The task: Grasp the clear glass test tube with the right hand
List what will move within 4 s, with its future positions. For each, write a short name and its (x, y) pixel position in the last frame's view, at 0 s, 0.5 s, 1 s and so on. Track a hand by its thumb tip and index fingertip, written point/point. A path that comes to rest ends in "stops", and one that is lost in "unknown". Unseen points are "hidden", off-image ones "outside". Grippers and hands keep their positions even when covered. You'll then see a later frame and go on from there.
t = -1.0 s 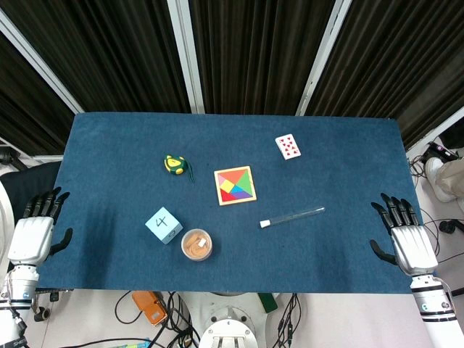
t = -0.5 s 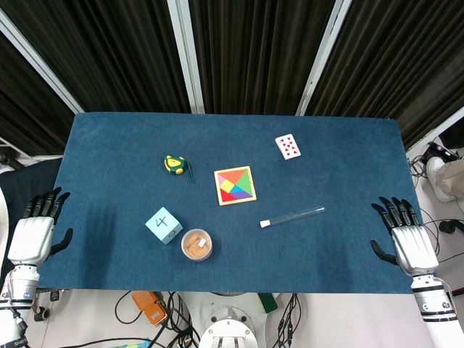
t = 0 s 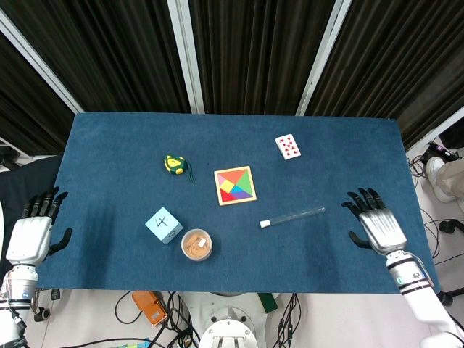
clear glass test tube with white cap: (292, 217) (292, 217) (292, 217) (292, 217) (292, 216) (292, 216) (290, 214) (288, 210) (283, 202)
right robot hand: (349, 232)/(341, 205) (314, 221)/(307, 206) (300, 221)/(294, 209) (295, 222)/(289, 211) (291, 221)/(286, 210) (290, 220)/(285, 210) (287, 219)/(282, 211) (283, 215)/(280, 209) (280, 207)/(276, 201)

